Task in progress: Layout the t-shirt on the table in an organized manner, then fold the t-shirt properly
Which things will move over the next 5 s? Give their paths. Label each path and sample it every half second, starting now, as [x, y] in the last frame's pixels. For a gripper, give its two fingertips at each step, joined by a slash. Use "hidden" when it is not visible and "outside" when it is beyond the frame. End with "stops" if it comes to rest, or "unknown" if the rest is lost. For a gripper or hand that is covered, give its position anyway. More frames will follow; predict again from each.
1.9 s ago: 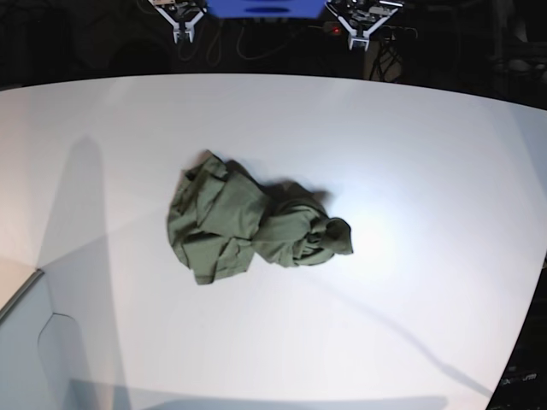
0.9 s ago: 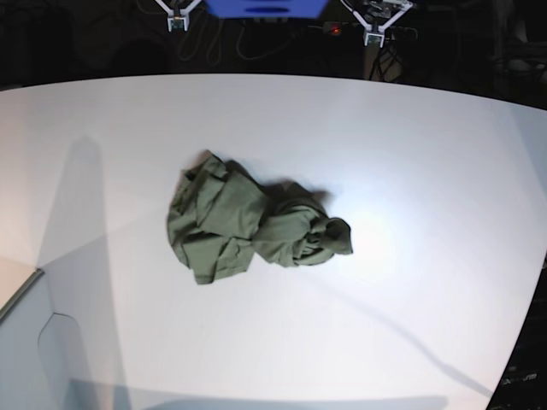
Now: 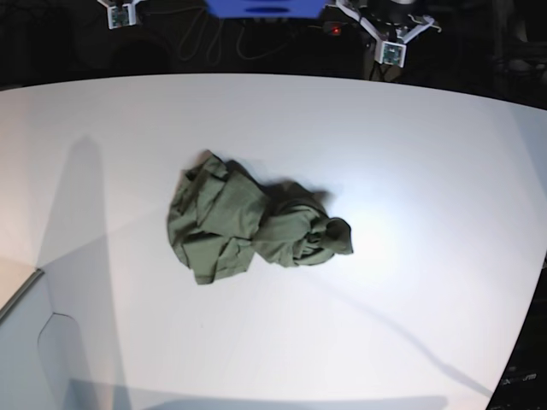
green t-shirt: [250, 222] [250, 222] [250, 222] [250, 222] [250, 222] [254, 219] [275, 205] [293, 193] [291, 196] [289, 201] [291, 231]
robot's left gripper: [368, 44]/[368, 44] [373, 91]/[372, 91] [384, 193]/[330, 189] [332, 205]/[283, 200] [319, 210]/[272, 206] [312, 205]/[309, 205] [347, 180]/[345, 180] [349, 170]/[347, 171] [346, 188]/[344, 188] [394, 216]/[392, 216] [436, 232]/[435, 233]
robot's right gripper: [143, 20]/[142, 20] [128, 71]/[126, 71] [140, 98]/[116, 100] [139, 102]/[116, 104] [139, 106]/[115, 108] [138, 134]/[113, 136] [205, 186]/[172, 192] [269, 172]/[239, 184] [262, 168]/[249, 173] [233, 175]/[230, 176] [174, 213]/[172, 213]

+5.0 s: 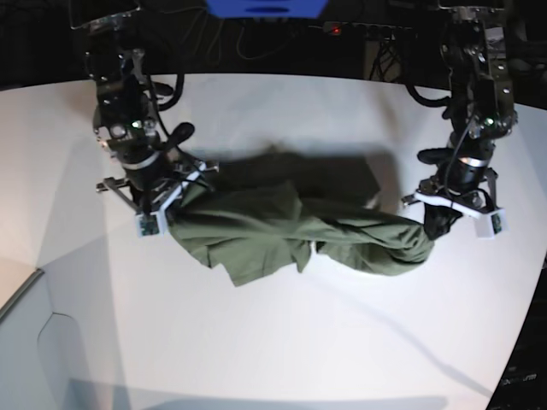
green t-shirt: [291, 231] [280, 217] [272, 202] [267, 202] [267, 202] [267, 202] [302, 215] [321, 198] [327, 196] stops
robot's left gripper: [436, 232]/[435, 233] [424, 175]/[420, 177] [450, 173]/[434, 181] [377, 259]/[357, 262] [348, 241]/[330, 242] [337, 248]/[335, 248] [474, 272]/[472, 273] [513, 159]/[512, 162] [534, 145]/[526, 177] [513, 212]/[492, 243] [488, 211]/[467, 232]
robot's right gripper: [174, 213]/[172, 213] [161, 194]/[159, 194] [161, 156]/[159, 156] [162, 158]/[149, 160] [162, 158]/[150, 160] [163, 154]/[150, 156] [164, 165]/[152, 167] [169, 160]/[157, 162] stops

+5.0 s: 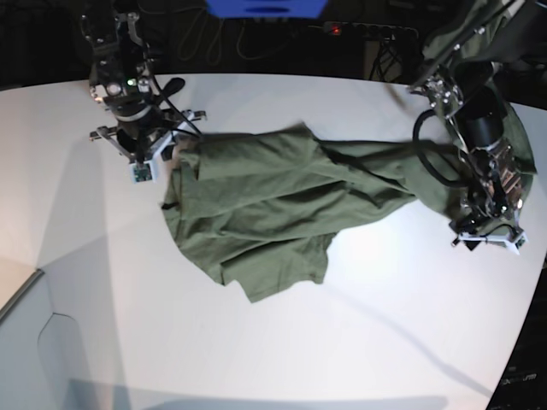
green t-shirt: [329, 195] [335, 209] [334, 226] [341, 220] [350, 208] [350, 207] [351, 207] [350, 209] [323, 264] [290, 349] [268, 395]
robot's left gripper: [488, 211]/[467, 232] [480, 242]/[478, 243] [499, 343]/[497, 344] [534, 197]/[534, 199] [508, 128]/[508, 132] [513, 128]/[515, 137] [514, 140]/[515, 141] [528, 158]/[528, 159] [506, 311]/[506, 312] outside outside
robot's right gripper: [168, 157]/[156, 158] [167, 161]/[155, 162] [164, 190]/[152, 191] [165, 175]/[153, 177] [170, 173]/[150, 176] [223, 145]/[190, 154] [262, 133]/[232, 147] [244, 168]/[242, 168] [165, 315]/[163, 316] outside outside

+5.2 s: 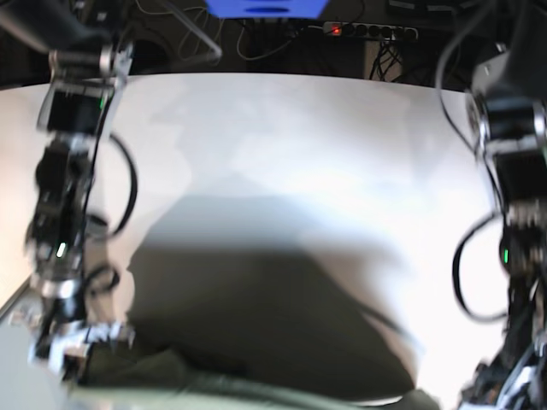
green t-shirt: [261, 408] [293, 303] [298, 237] [267, 199] [232, 163] [236, 162] [233, 161] [233, 161] [236, 160] stops
robot's left gripper: outside [499, 247]/[499, 247] [539, 190]/[538, 191] outside outside [381, 171]/[381, 172] [386, 143]/[386, 143] [359, 195]/[358, 195] [389, 245]/[388, 245] [397, 182]/[375, 188] [413, 141]/[392, 147]
robot's right gripper: [77, 391]/[76, 391] [123, 233]/[122, 233] [120, 158]/[119, 158] [62, 254]/[60, 254] [91, 280]/[89, 280] [112, 268]/[110, 267] [110, 256]/[109, 256] [118, 253]/[116, 253] [113, 243]/[111, 242] [113, 251]/[111, 251] [113, 251]/[111, 251]

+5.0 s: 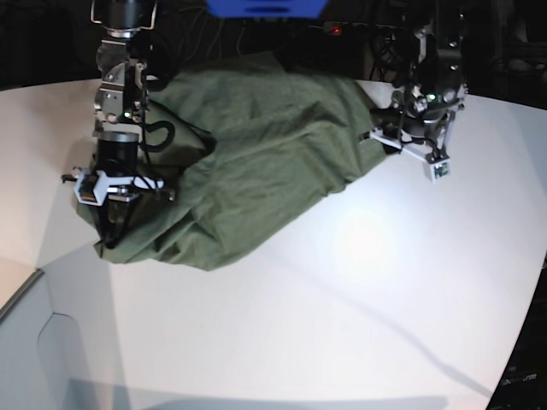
green t-shirt: [238, 161] [249, 172] [261, 184] [276, 201] [295, 230] [285, 230] [282, 231] stops
robot's left gripper: [412, 141]/[390, 147] [399, 141]/[378, 148] [402, 173]/[401, 174] [419, 256]/[418, 256] [431, 306]/[419, 312] [421, 288]/[395, 300] [380, 239]/[352, 246] [367, 239]/[367, 239] [384, 247]/[374, 250] [388, 241]/[372, 247] [373, 238]/[368, 240]
robot's right gripper: [113, 251]/[111, 251] [111, 255]/[110, 254] [115, 264]/[113, 264] [115, 266]/[113, 265] [115, 258]/[114, 258] [117, 251]/[115, 250] stops

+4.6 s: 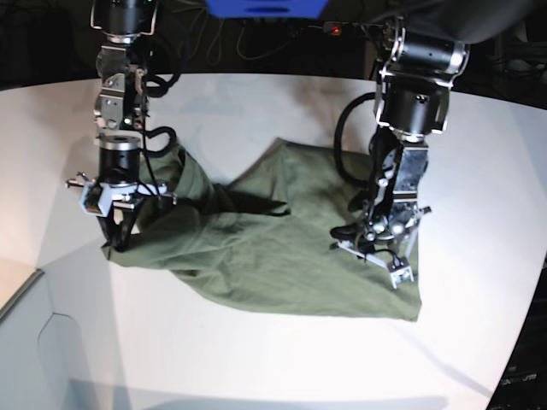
green t-shirt: [282, 231] [280, 234] [279, 235] [281, 226] [284, 217] [290, 211] [291, 210] [291, 211] [285, 233] [277, 264] [264, 309]
robot's left gripper: [388, 239]/[372, 244] [369, 239]/[367, 240] [370, 264]/[368, 265] [383, 215]/[381, 215] [392, 200]/[390, 201] [402, 156]/[385, 159] [404, 174]/[386, 178] [394, 181]/[393, 181] [404, 176]/[403, 176] [468, 244]/[467, 245] outside
robot's right gripper: [120, 252]/[118, 252] [120, 252]/[118, 252] [120, 253]/[118, 252] [120, 253]/[118, 253] [119, 258]/[118, 258] [119, 257]/[118, 257] [119, 258]/[118, 257] [119, 265]/[117, 265] [120, 262]/[119, 262] [91, 281]/[89, 281] [51, 376]/[49, 376]

